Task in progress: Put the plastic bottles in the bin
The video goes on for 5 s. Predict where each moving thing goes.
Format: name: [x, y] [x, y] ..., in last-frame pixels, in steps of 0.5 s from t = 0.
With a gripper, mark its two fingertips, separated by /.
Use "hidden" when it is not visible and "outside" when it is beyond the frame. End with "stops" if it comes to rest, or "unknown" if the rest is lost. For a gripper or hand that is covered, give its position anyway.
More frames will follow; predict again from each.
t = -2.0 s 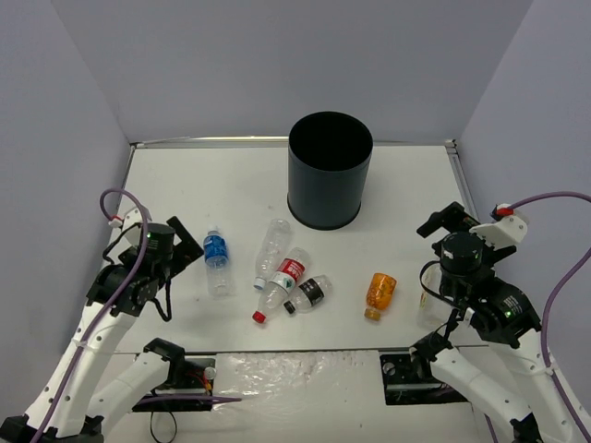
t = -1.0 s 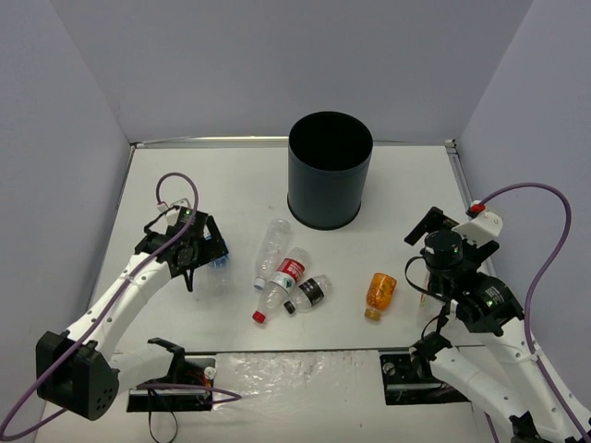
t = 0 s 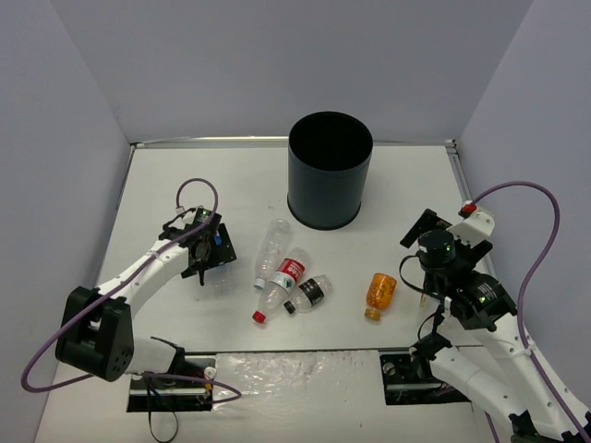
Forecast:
blue-label water bottle: [217, 261] [217, 258] [245, 214] [312, 116] [336, 159] [327, 175] stops
small orange bottle: [380, 295] [380, 295] [380, 295] [380, 295] [380, 295] [380, 295] [379, 292] [377, 276] [375, 183] [342, 172] [343, 173]
robot's left gripper: [203, 269]/[232, 257] [218, 269]/[233, 264] [226, 225]/[243, 219] [305, 112]/[325, 114] [335, 126]/[363, 132] [310, 97]/[346, 104] [176, 227]/[209, 215] [189, 241]/[222, 230] [205, 241]/[237, 232] [208, 243]/[239, 235] [219, 242]/[250, 237]
robot's right gripper: [415, 226]/[449, 242] [414, 226]/[448, 243] [412, 227]/[446, 244] [389, 247]/[420, 261] [380, 255]/[409, 269] [367, 258]/[396, 271] [365, 272]/[391, 284] [366, 259]/[383, 265] [386, 119]/[408, 127] [339, 125]/[367, 128] [352, 108]/[390, 114]

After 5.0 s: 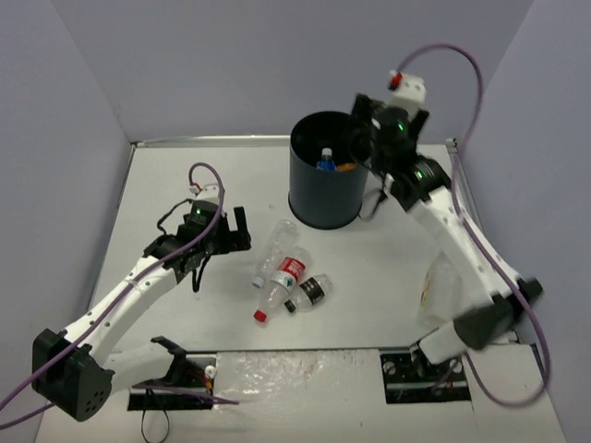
clear unlabelled bottle: [273, 254] [273, 254] [269, 251] [264, 235] [271, 133] [332, 105] [336, 152] [340, 159] stops
robot's left gripper: [223, 241]/[254, 237] [269, 243]/[297, 247] [274, 246]/[293, 249] [270, 228]/[284, 230] [280, 110]/[298, 112] [340, 89]/[359, 94] [334, 79]/[367, 91] [227, 148]/[264, 153] [195, 215]/[228, 209] [201, 217]/[233, 210] [207, 218]/[238, 213]
robot's right gripper: [364, 115]/[402, 122] [405, 214]/[438, 228] [396, 222]/[428, 235] [393, 236]/[425, 248] [399, 239]/[430, 255] [422, 241]/[450, 262] [421, 243]/[448, 266] [405, 241]/[435, 257] [300, 280]/[332, 283] [293, 283]/[321, 293] [302, 287]/[323, 296]

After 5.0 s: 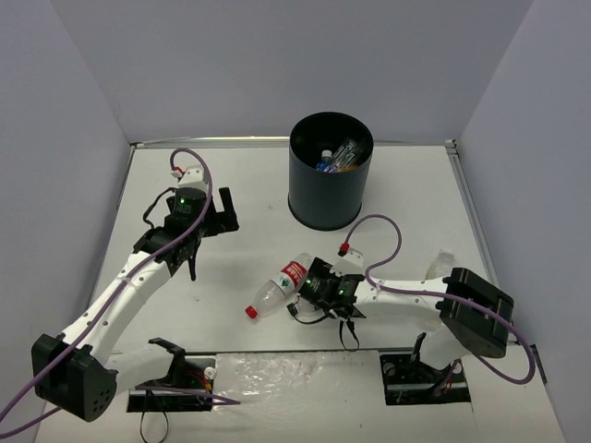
small black-label bottle: [312, 295] [328, 275] [347, 190] [341, 144] [325, 169] [323, 172] [323, 172] hidden hidden hidden hidden
red-label bottle with red cap: [282, 284] [282, 284] [282, 284] [282, 284] [282, 284] [282, 284] [289, 263] [313, 179] [333, 124] [326, 155] [319, 161]
large clear bottle with white cap: [440, 291] [440, 291] [440, 291] [440, 291] [440, 291] [440, 291] [440, 291] [440, 291] [440, 291] [438, 290] [425, 286]
robot's left gripper: [206, 218]/[238, 212] [210, 219]/[241, 214] [231, 226]/[259, 224] [254, 246]/[281, 249] [266, 258]/[292, 268] [287, 267]/[311, 283] [298, 265]/[310, 272] [312, 140]/[330, 147] [340, 102]/[359, 106] [318, 107]/[343, 111] [298, 103]/[326, 104]
robot's right gripper: [301, 287]/[325, 297] [315, 270]/[334, 280] [364, 144]/[387, 158] [342, 106]/[367, 113] [376, 112]/[411, 125] [421, 181]/[455, 198] [439, 206]/[470, 228] [462, 225]/[489, 252] [484, 258]/[503, 288] [456, 245]/[479, 268] [444, 251]/[468, 274]

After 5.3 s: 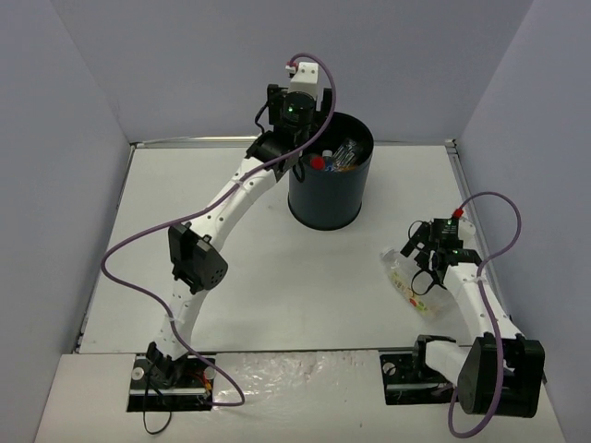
clear unlabelled bottle: [340, 159] [340, 159] [331, 153] [329, 151] [329, 151] [328, 151] [328, 149] hidden hidden hidden hidden
red-label bottle with red cap: [314, 165] [314, 165] [307, 160] [306, 159] stops
large clear bottle with white cap: [416, 283] [416, 283] [416, 283] [416, 283] [416, 286] [420, 287] [426, 247] [389, 203] [353, 160] [327, 132] [330, 145]
robot's left gripper: [291, 100]/[326, 102] [261, 99]/[299, 101] [202, 191]/[239, 188] [186, 205]/[223, 198] [181, 206]/[217, 198] [180, 207]/[217, 198] [181, 208]/[218, 200] [183, 208]/[220, 200] [186, 207]/[222, 200] stops
robot's right gripper: [414, 248]/[441, 264] [368, 216]/[401, 212] [363, 242]/[388, 224] [372, 257]/[396, 238] [378, 270]/[400, 251] [389, 266]/[396, 259] [399, 209]/[410, 205] [448, 108]/[466, 109] [360, 43]/[376, 41] [314, 86]/[350, 74] [305, 80]/[344, 68]

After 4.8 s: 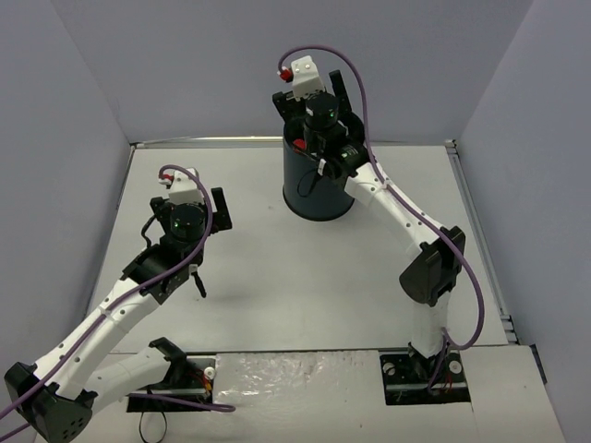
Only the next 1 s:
robot's right gripper: [306, 91]/[343, 77] [345, 53]/[395, 51] [448, 173]/[485, 193]

